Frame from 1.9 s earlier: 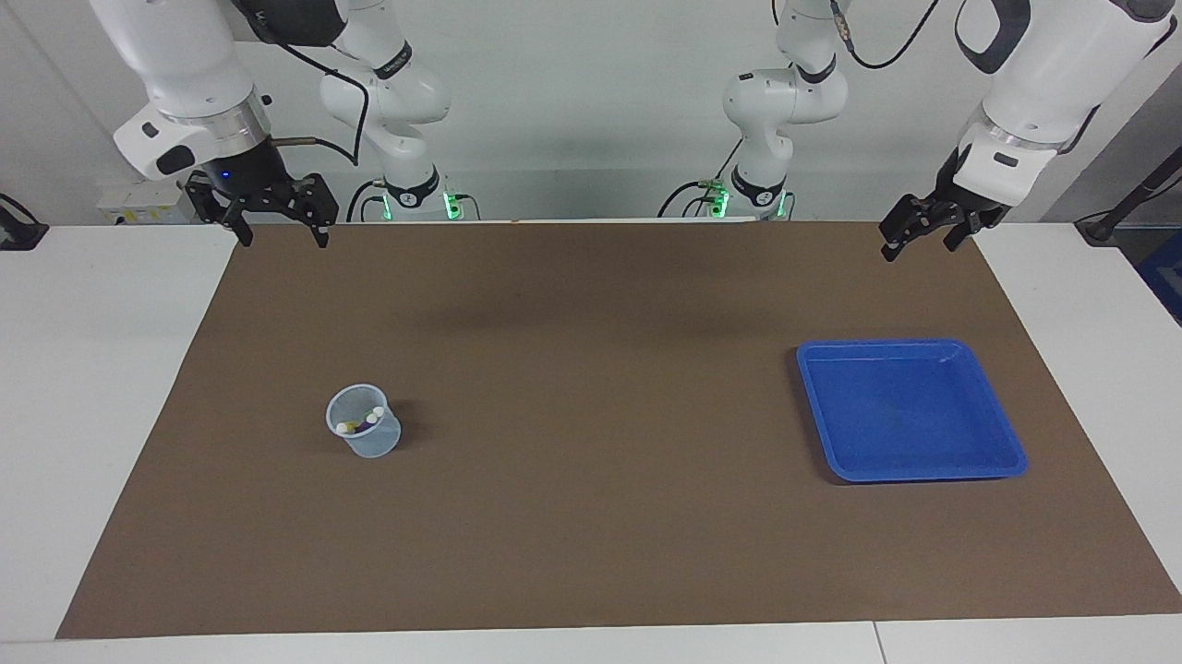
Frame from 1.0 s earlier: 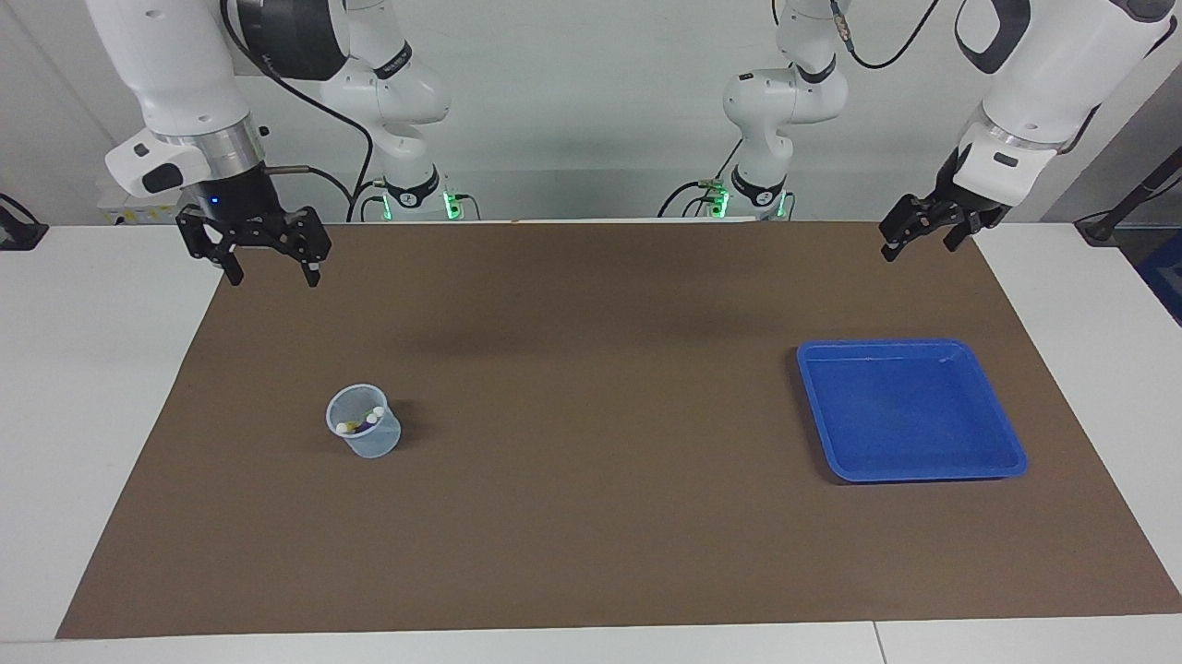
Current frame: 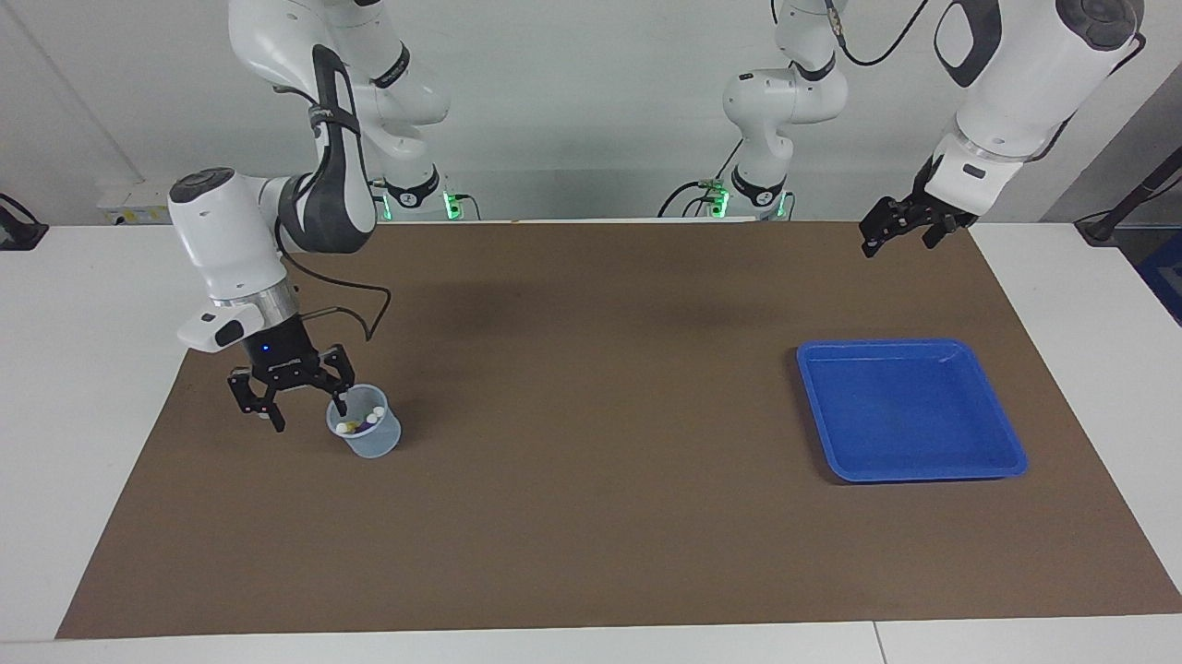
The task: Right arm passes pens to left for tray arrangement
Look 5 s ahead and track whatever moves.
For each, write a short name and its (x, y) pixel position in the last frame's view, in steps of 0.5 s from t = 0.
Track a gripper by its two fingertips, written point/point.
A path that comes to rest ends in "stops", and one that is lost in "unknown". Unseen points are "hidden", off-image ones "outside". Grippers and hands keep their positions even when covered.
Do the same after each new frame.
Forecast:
yellow pen: (356, 433) (356, 433) (356, 433) (356, 433) (336, 395) (360, 333) (427, 297) hidden hidden hidden hidden
small translucent pen cap: hidden hidden hidden hidden (353, 378) (383, 327) (443, 284) hidden hidden hidden hidden
robot's left gripper: (871, 251)/(927, 242) (836, 254)/(892, 246) (801, 270)/(852, 260) (764, 278)/(801, 259) (748, 293)/(760, 261) (713, 286)/(713, 250) (665, 278)/(637, 241) (630, 264)/(590, 229) (595, 291)/(558, 257) (589, 303)/(555, 273) (582, 300)/(557, 278)
robot's right gripper: (284, 429)/(342, 415) (303, 444)/(355, 431) (320, 444)/(359, 434) (336, 442)/(347, 439) (321, 420)/(334, 417) (325, 348)/(338, 344) (454, 314)/(465, 311) (529, 311)/(540, 308) (559, 302)/(569, 298) stops

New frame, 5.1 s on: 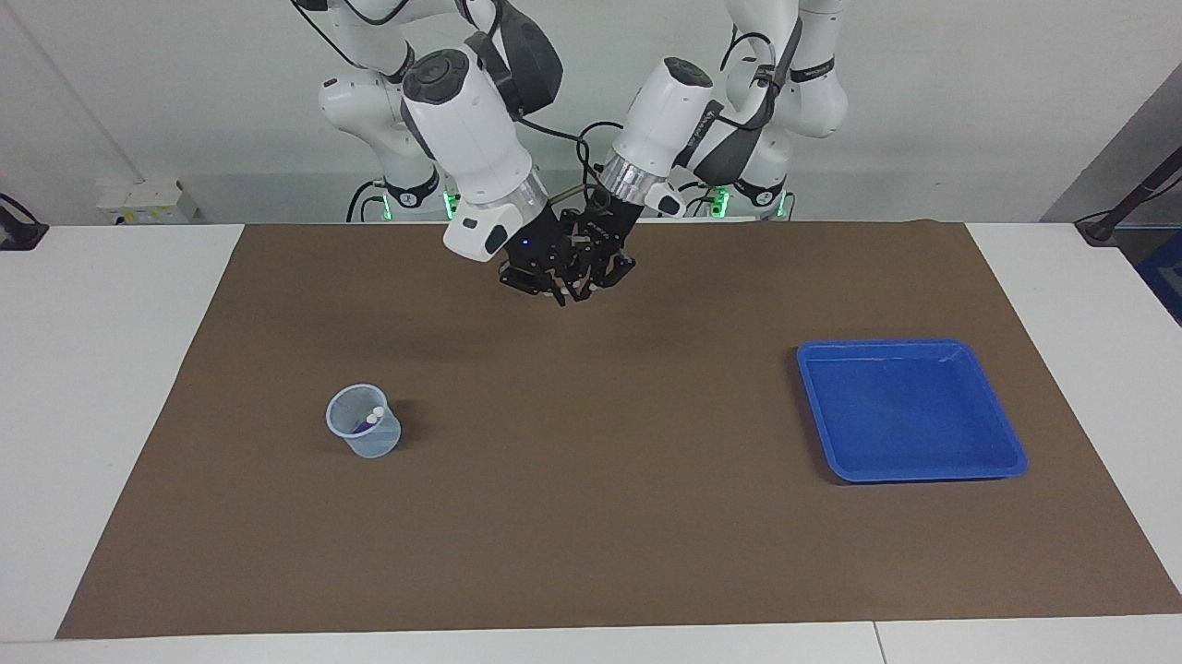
robot's left gripper: (581, 299)/(558, 278) (580, 293)/(560, 274) (583, 294)/(561, 273) (610, 295)/(576, 262) (640, 291)/(602, 259) (667, 302)/(627, 271) (640, 290)/(600, 259) (612, 304)/(573, 273) (597, 308)/(571, 287) (587, 304)/(573, 292) (589, 305)/(579, 296)

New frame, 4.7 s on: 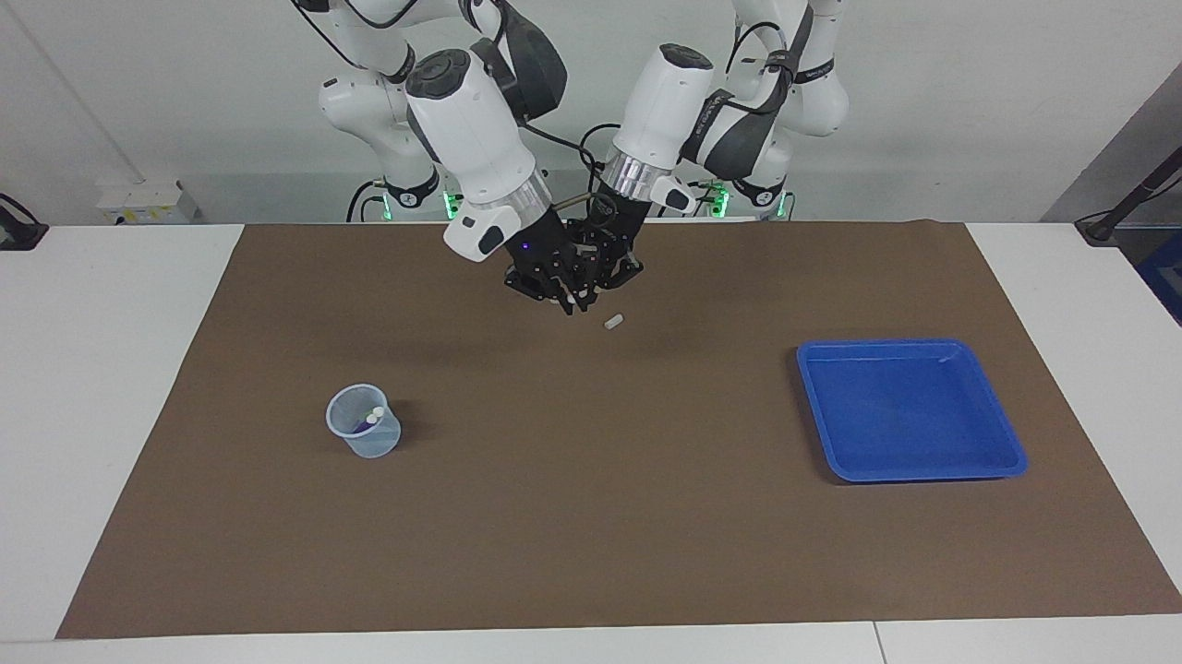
yellow pen: hidden hidden (584, 288) (587, 288) (669, 314) (756, 336) (841, 342) (887, 341) (888, 384) (871, 417) (864, 424)
robot's left gripper: (587, 303)/(574, 293) (590, 305)/(579, 296) (588, 302)/(580, 296) (595, 302)/(589, 296) (649, 319)/(643, 313) (764, 355)/(761, 348) (849, 360)/(850, 354) (889, 354)/(897, 350) (889, 396)/(899, 395) (868, 434)/(878, 433) (860, 436)/(870, 435)
robot's right gripper: (572, 311)/(583, 309) (573, 311)/(584, 308) (551, 310)/(596, 300) (444, 322)/(502, 314) (326, 375)/(388, 360) (319, 436)/(378, 413) (326, 439)/(372, 420) (336, 440)/(380, 421) (337, 439)/(380, 419) (344, 438)/(368, 426) (351, 435)/(361, 430)

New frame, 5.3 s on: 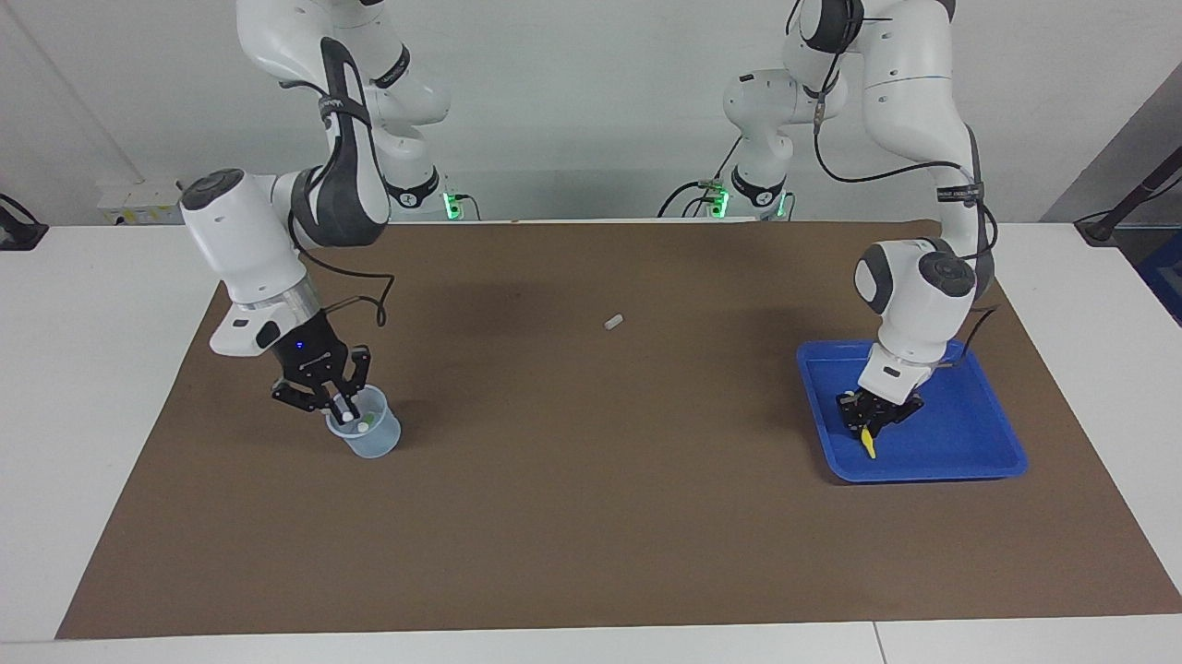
purple pen: (353, 419) (346, 353) (420, 329) (474, 318) (526, 307) (550, 300) (556, 301) (560, 304) (560, 304) (576, 301) (709, 329)
robot's left gripper: (856, 436)/(872, 435) (837, 423)/(887, 420) (835, 377)/(885, 367) (734, 349)/(758, 314) (652, 333)/(646, 290) (584, 311)/(556, 274) (589, 321)/(567, 299) (576, 314)/(570, 307) (579, 316)/(573, 309) (603, 314)/(599, 308) (739, 353)/(737, 346)
robot's right gripper: (344, 420)/(355, 416) (327, 358)/(339, 354) (395, 336)/(405, 335) (472, 318)/(480, 318) (505, 311)/(514, 312) (530, 309)/(538, 309) (530, 309)/(538, 310) (530, 310)/(539, 310) (526, 309)/(543, 310) (476, 314)/(524, 313) (367, 351)/(425, 341)

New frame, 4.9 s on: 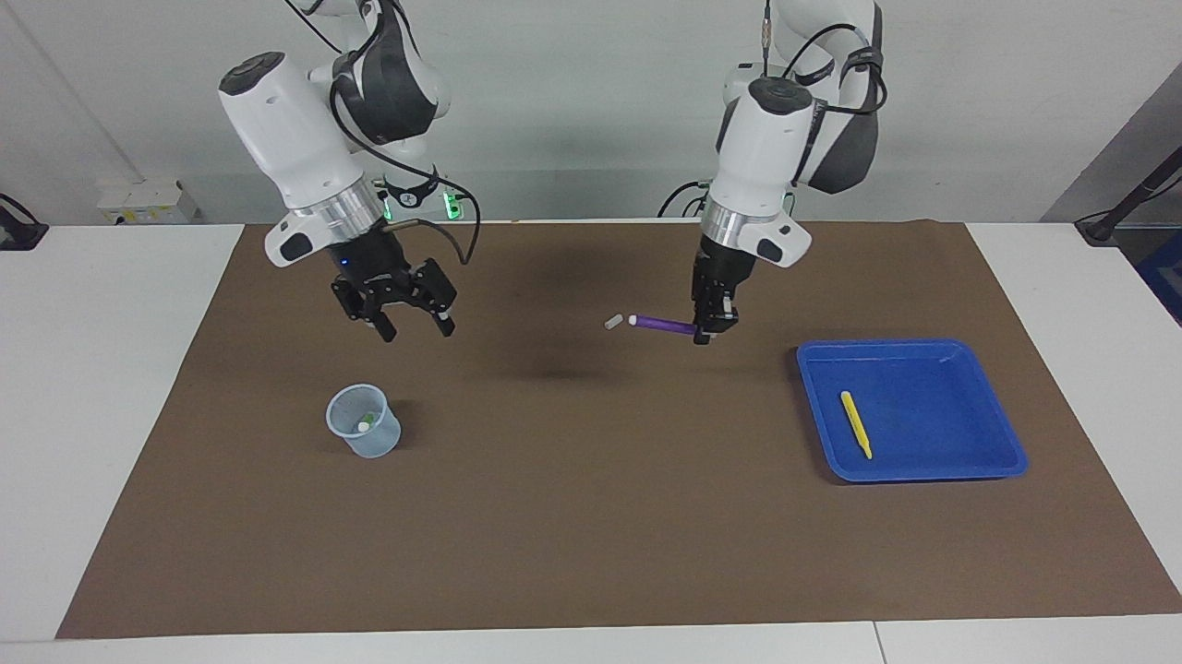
purple pen: (672, 326) (802, 337) (881, 338) (903, 384) (891, 411) stops
robot's left gripper: (702, 343)/(699, 336) (832, 362)/(832, 355) (901, 367)/(907, 364) (905, 431)/(914, 429) (897, 438)/(906, 437) (894, 434)/(918, 432) (888, 391)/(944, 388) (803, 361)/(858, 365) (768, 350)/(823, 355) (735, 343)/(789, 346) (695, 334)/(748, 335)
robot's right gripper: (393, 339)/(447, 334) (335, 407)/(397, 388) (333, 442)/(376, 425) (344, 442)/(370, 432) (353, 439)/(361, 436) (345, 409)/(346, 409) (343, 366)/(344, 366) (328, 394)/(347, 389) (303, 421)/(357, 417) (321, 422)/(350, 421) (330, 423)/(341, 422)

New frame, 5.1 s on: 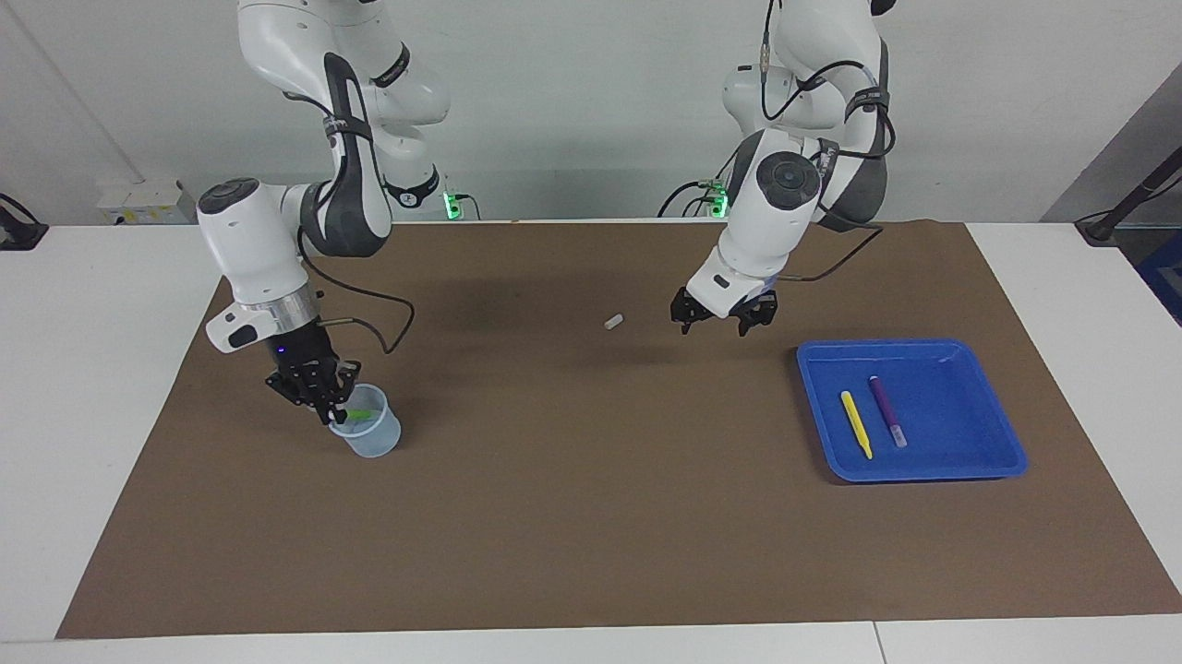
green pen: (355, 415) (344, 378) (440, 323) (527, 304) (530, 307) (528, 312) (533, 315) (543, 317) stops
robot's left gripper: (686, 331)/(739, 332) (629, 317)/(681, 320) (586, 310)/(638, 315) (524, 280)/(576, 286) (516, 289)/(562, 296) (529, 301)/(581, 307) (558, 266)/(610, 268) (635, 307)/(669, 287) (633, 314)/(655, 287) stops
robot's right gripper: (330, 422)/(341, 422) (311, 380)/(324, 379) (410, 332)/(421, 332) (499, 318)/(509, 318) (501, 321)/(511, 321) (501, 322)/(510, 322) (502, 325)/(511, 326) (510, 325)/(518, 327) stops

